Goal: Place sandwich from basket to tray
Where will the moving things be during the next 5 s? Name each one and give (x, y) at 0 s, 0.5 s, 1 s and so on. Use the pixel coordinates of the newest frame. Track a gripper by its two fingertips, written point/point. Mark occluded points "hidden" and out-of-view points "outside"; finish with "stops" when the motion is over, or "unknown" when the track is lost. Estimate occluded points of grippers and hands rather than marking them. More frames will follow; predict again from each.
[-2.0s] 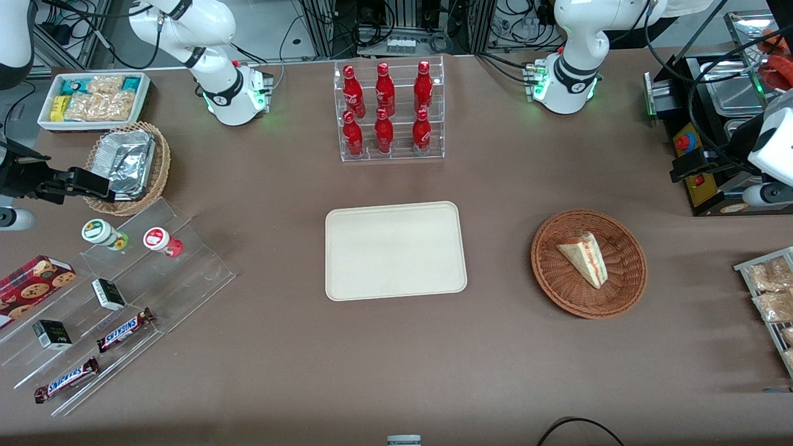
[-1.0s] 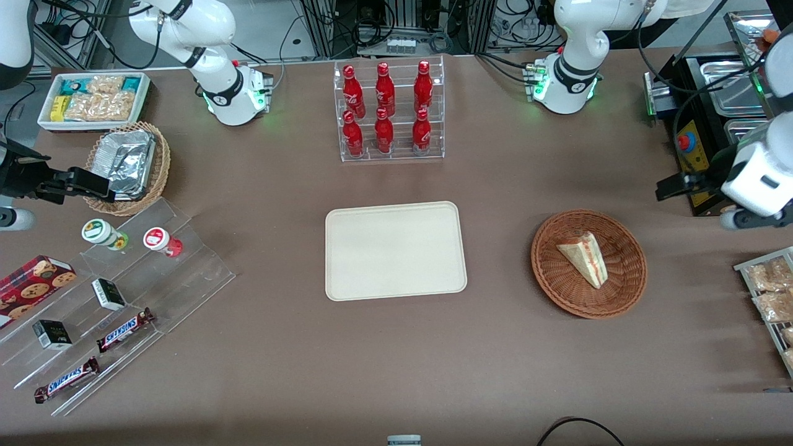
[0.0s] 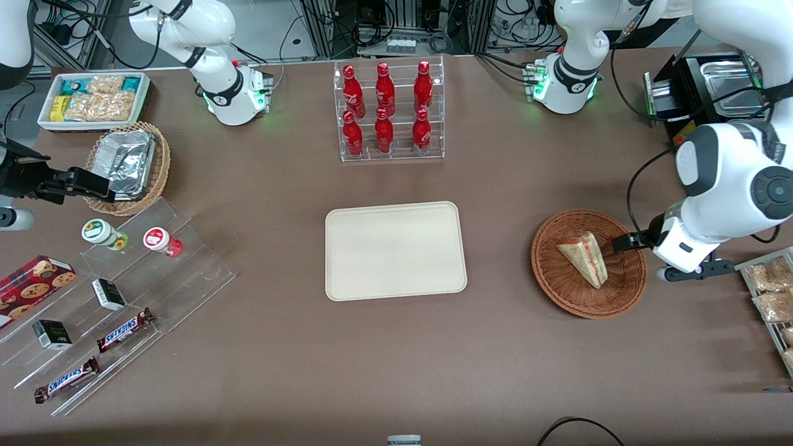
triangular sandwich: (585, 258) (585, 258) (585, 258) (585, 258) (585, 258) (585, 258) (585, 258) (586, 254) (547, 257) (506, 261) (455, 261)
gripper: (616, 249)/(654, 243) (602, 255)/(635, 241) (584, 263)/(611, 244) (581, 260)/(606, 241) (576, 257)/(599, 236) (573, 258)/(596, 237) (571, 259)/(589, 241) (579, 247)/(587, 240) (558, 242)/(564, 239) (505, 244)/(512, 242) (452, 244)/(458, 243)

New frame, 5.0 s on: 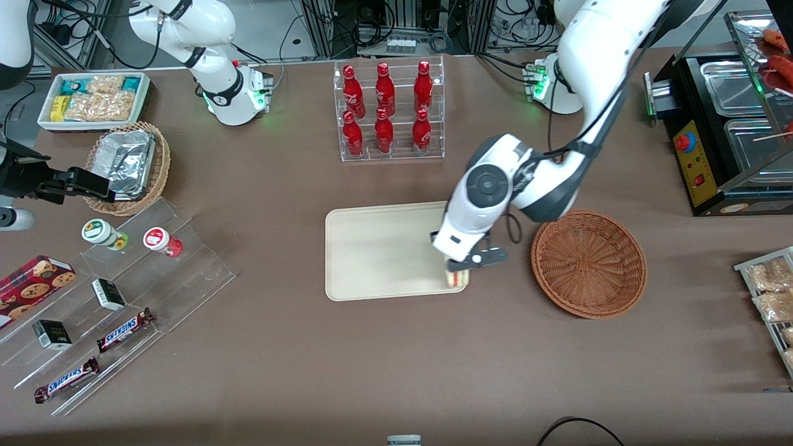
triangular sandwich: (455, 261) (423, 259) (408, 257) (400, 255) (396, 253) stops
gripper: (451, 244)/(458, 243) (418, 243)/(424, 242) (404, 243)/(411, 242) (395, 241)/(401, 240) (390, 239)/(396, 238) (386, 240)/(399, 237) (372, 243)/(405, 235) (377, 238)/(413, 228) (408, 243)/(447, 238) (463, 250)/(505, 248) (510, 252)/(554, 251)

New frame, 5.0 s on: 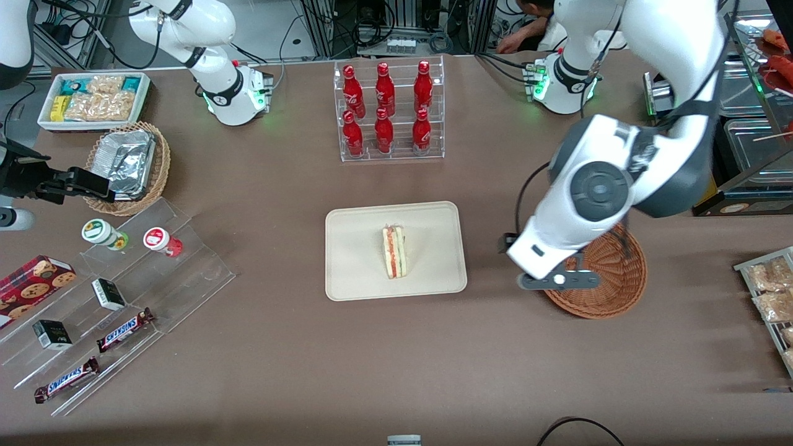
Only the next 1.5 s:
gripper: (511, 252)/(554, 251) (559, 238)/(605, 239) (614, 204)/(663, 208) (648, 175)/(697, 178)

